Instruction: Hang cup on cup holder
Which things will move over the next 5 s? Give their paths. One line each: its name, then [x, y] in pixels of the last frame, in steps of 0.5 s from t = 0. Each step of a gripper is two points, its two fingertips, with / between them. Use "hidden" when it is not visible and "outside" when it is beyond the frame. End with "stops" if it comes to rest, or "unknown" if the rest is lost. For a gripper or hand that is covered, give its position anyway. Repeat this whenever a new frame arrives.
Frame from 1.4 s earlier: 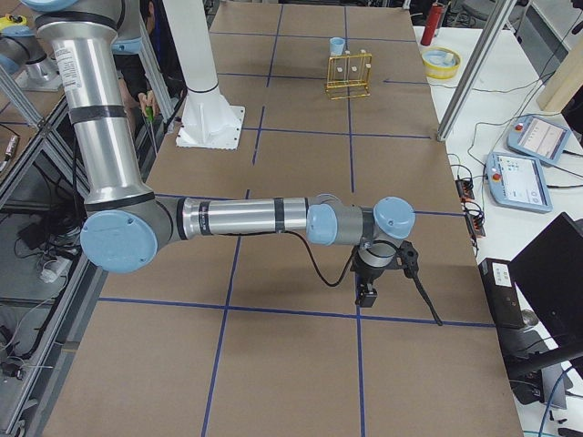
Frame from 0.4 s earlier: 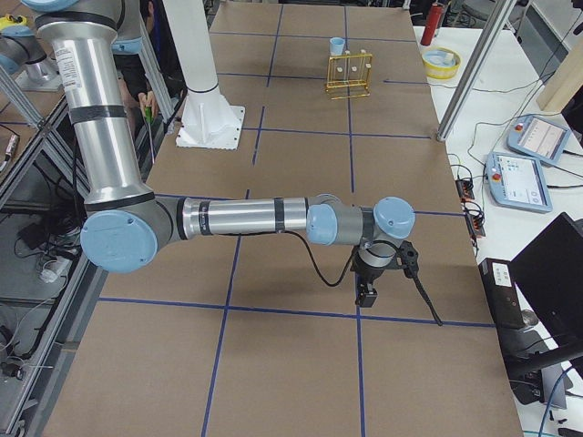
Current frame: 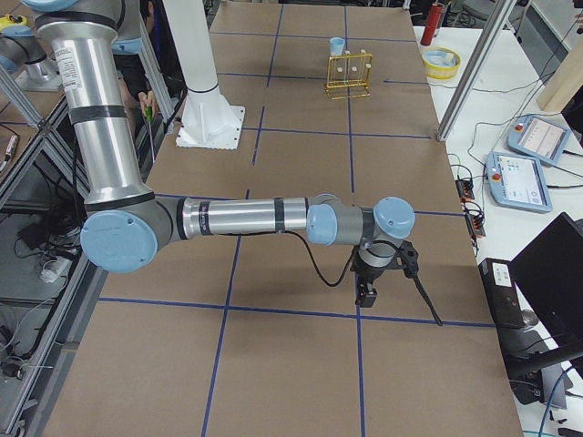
robot's left gripper: outside outside outside outside outside outside/[346, 6] [349, 0]/[347, 9] [345, 4]/[344, 12] [339, 11]/[338, 17] [333, 16]/[334, 22] [331, 22]/[333, 29]

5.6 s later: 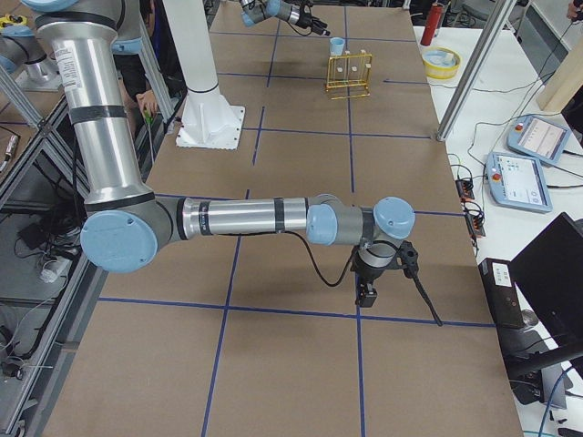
robot's left gripper: [325, 31]/[327, 38] [322, 35]/[324, 44] [320, 41]/[321, 50] [319, 44]/[320, 53] [321, 47]/[323, 55] [325, 47]/[328, 55] [330, 49]/[333, 57] [333, 50]/[336, 58] [337, 49]/[340, 57] stops

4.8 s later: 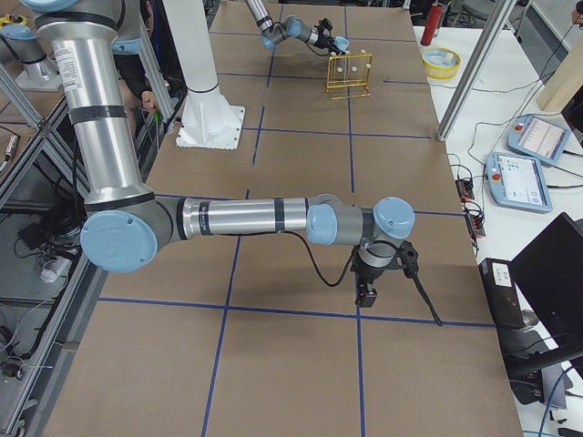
light blue cup: [341, 46] [340, 46] [340, 46] [341, 41] [343, 31] [345, 23] [345, 19] [344, 15] [344, 9] [340, 9] [332, 14]
robot's left gripper: [338, 50]/[342, 59] [337, 51]/[341, 59] [337, 55]/[340, 61] [339, 53]/[341, 60] [342, 42]/[341, 50] [346, 31]/[345, 41] [347, 28]/[344, 40] [350, 16]/[346, 30] [352, 2]/[348, 17] outside/[344, 9] [338, 5]/[336, 13]

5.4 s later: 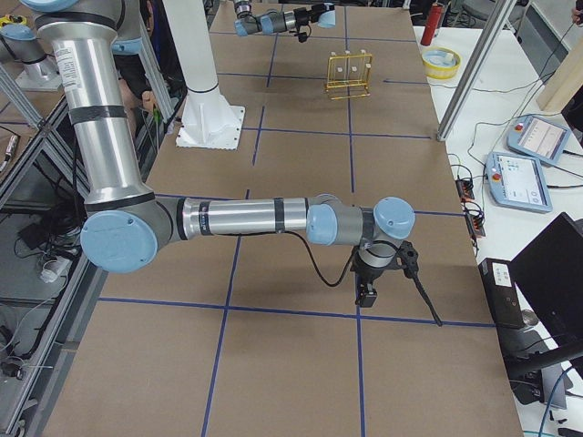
light blue cup: [327, 17] [327, 25] [328, 32] [328, 39] [330, 41] [331, 43] [333, 46] [333, 50] [333, 51] stops
robot's left gripper: [332, 12]/[331, 17] [330, 22]/[329, 25] [332, 31]/[330, 34] [333, 37]/[332, 39] [335, 36]/[333, 38] [337, 41]/[335, 43] [337, 45]/[335, 46] stops

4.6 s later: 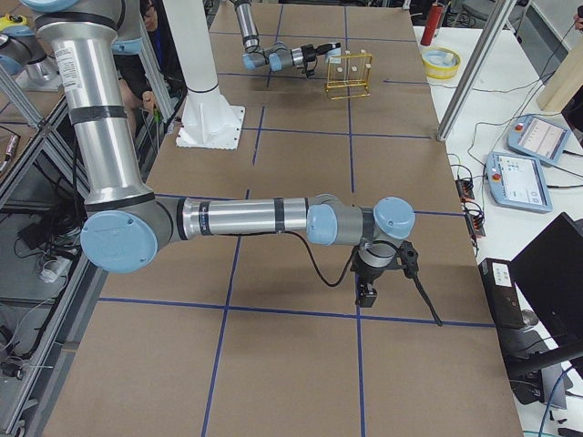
robot's left gripper: [338, 49]/[336, 50] [338, 48]/[335, 50] [338, 39]/[335, 43] [334, 21]/[332, 29] [331, 11]/[331, 28] [331, 15]/[330, 34] [329, 21]/[327, 29] [330, 31]/[324, 36] [336, 32]/[328, 37] [330, 36]/[323, 41] [336, 21]/[331, 29]

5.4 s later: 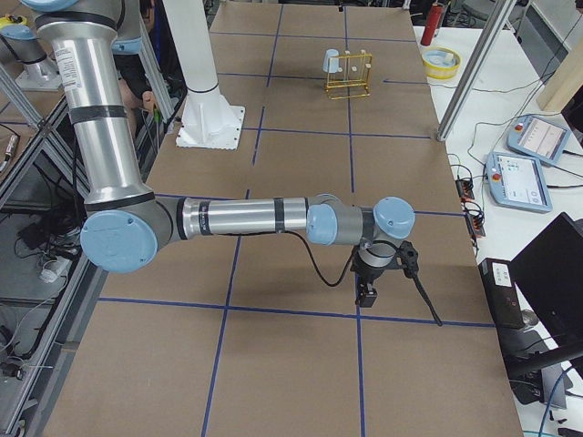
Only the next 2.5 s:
robot's left gripper: [346, 0]/[340, 10] outside stops

